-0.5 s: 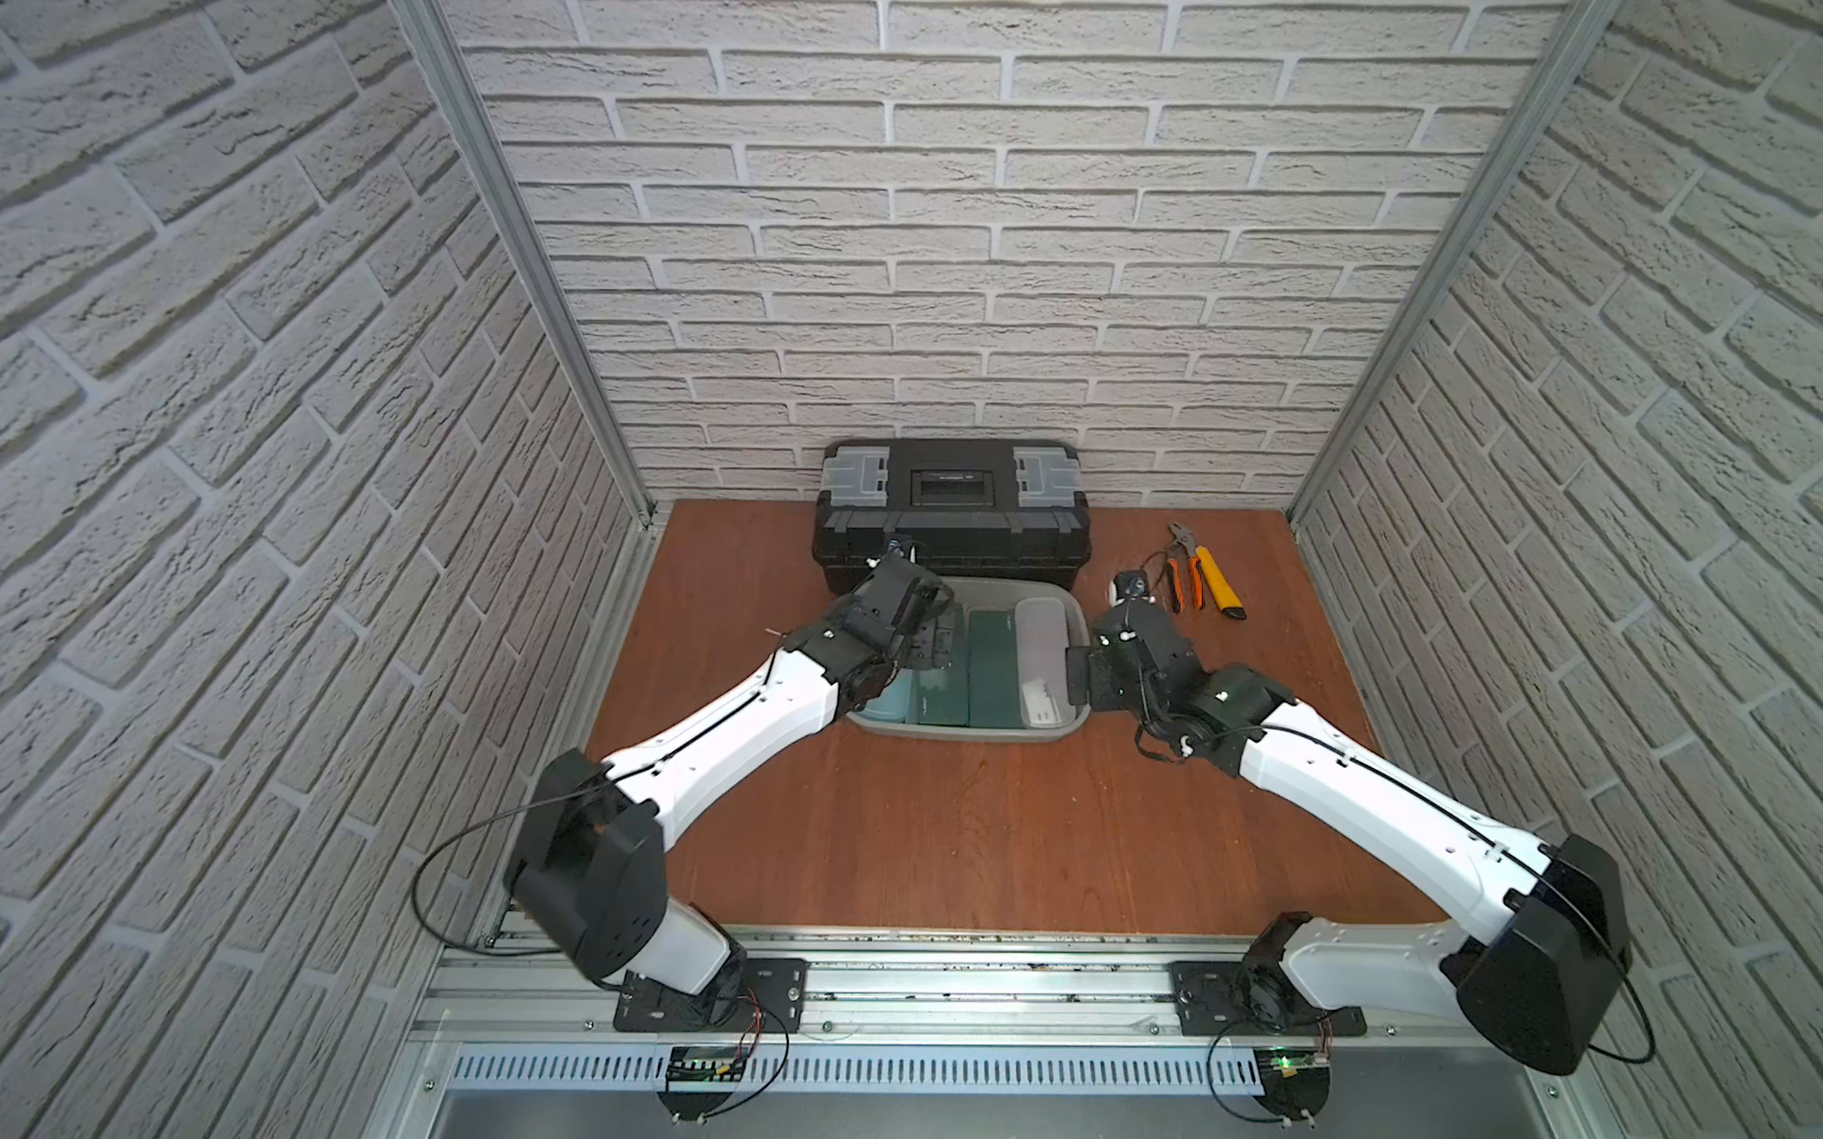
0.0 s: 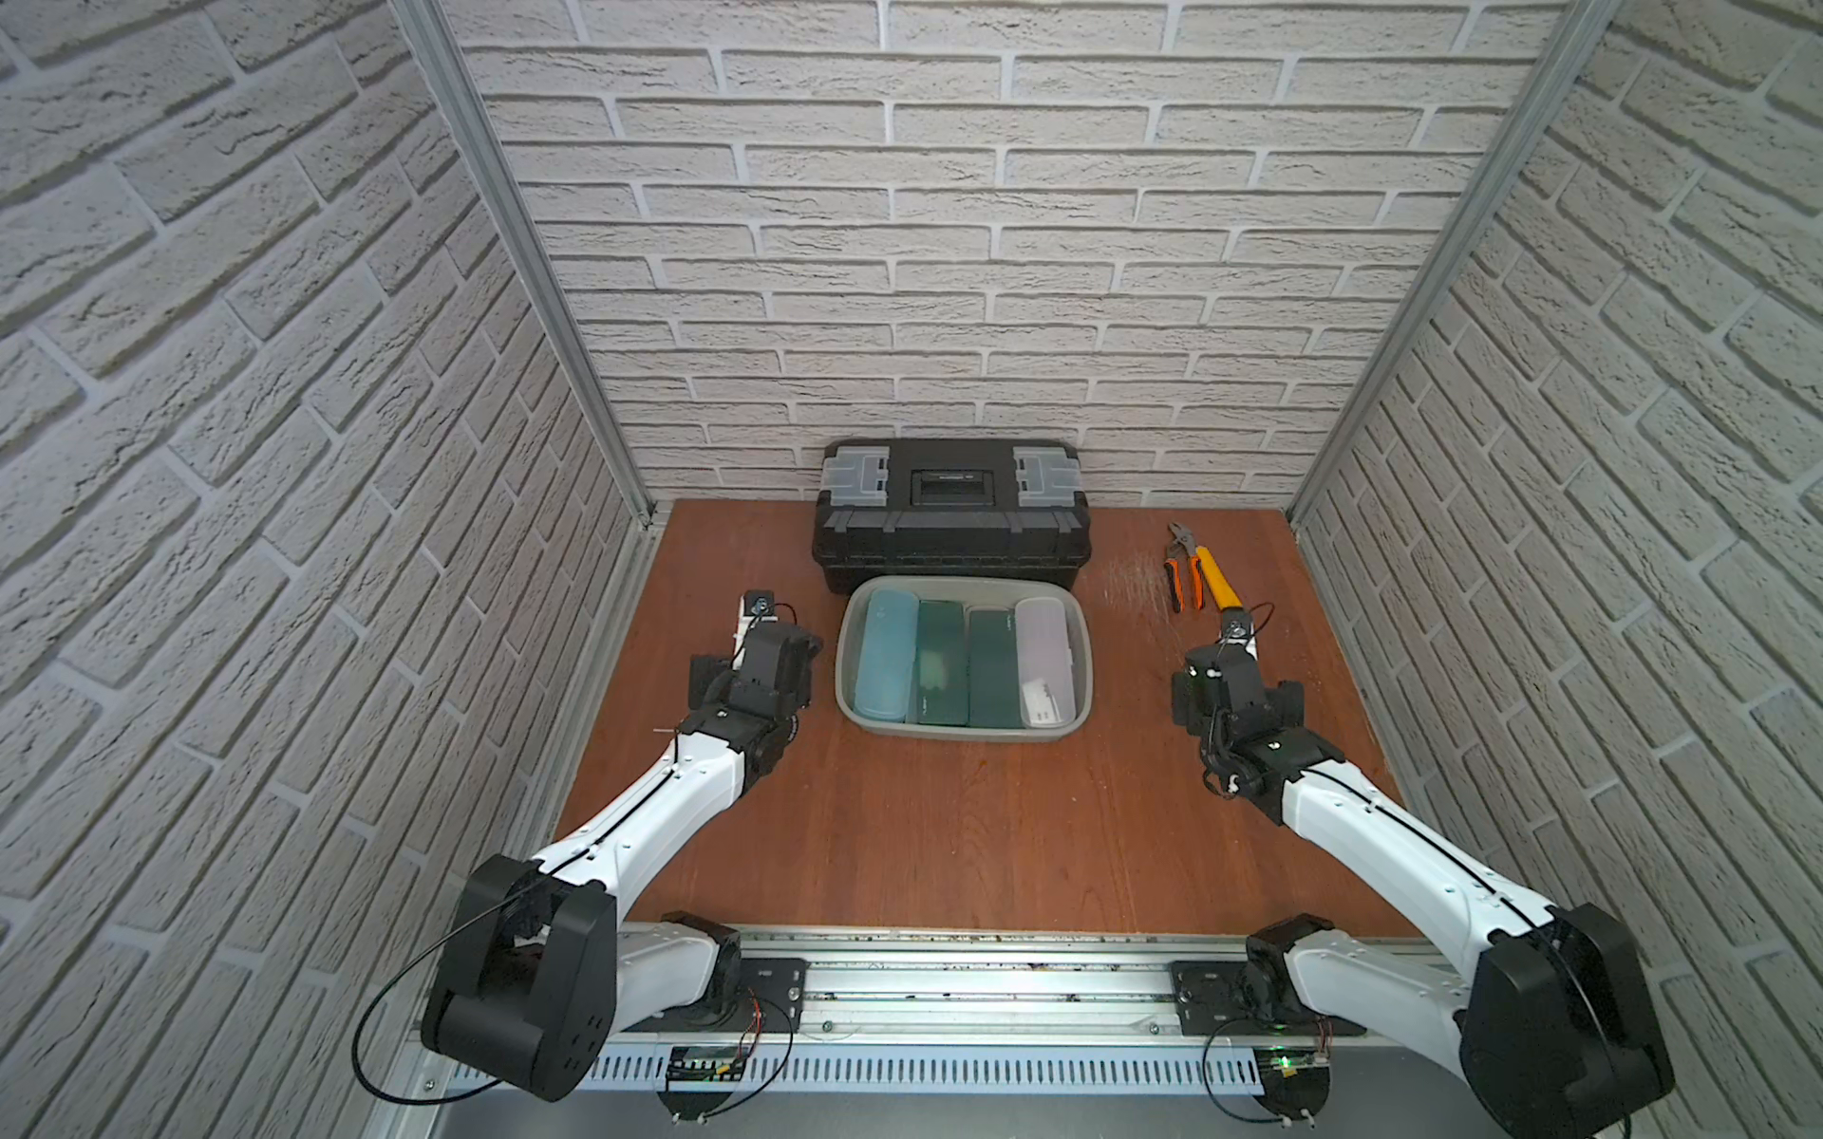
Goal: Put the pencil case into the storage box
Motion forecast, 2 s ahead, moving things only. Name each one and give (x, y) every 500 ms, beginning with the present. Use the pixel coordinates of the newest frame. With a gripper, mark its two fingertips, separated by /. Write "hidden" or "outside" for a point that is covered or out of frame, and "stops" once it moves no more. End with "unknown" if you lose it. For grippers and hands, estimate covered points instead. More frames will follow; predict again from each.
robot's left gripper: (707, 663)/(781, 661) (664, 679)/(737, 671) (690, 645)/(758, 645) (690, 667)/(758, 666) (690, 664)/(757, 663)
robot's right gripper: (1196, 681)/(1269, 688) (1199, 676)/(1269, 688) (1161, 670)/(1226, 671) stops

